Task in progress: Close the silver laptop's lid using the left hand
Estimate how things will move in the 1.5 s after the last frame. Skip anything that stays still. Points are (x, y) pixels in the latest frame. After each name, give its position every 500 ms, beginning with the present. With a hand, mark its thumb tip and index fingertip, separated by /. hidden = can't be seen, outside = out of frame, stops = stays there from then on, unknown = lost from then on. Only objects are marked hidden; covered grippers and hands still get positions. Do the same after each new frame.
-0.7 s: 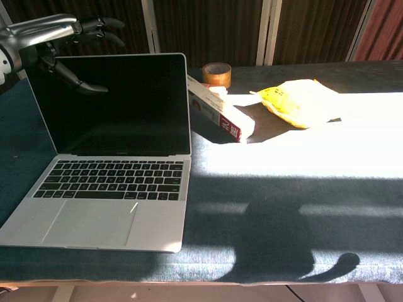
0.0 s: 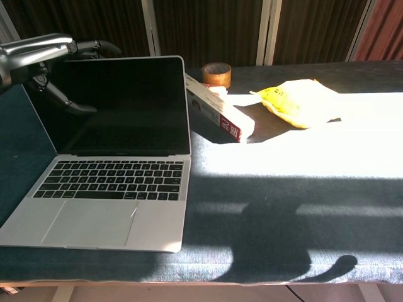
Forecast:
silver laptop: (104, 155) (100, 174) (96, 208) (98, 209)
left robot hand: (96, 110)/(121, 53) (60, 166)/(102, 100) (25, 256)/(90, 185) (19, 300)/(92, 232)

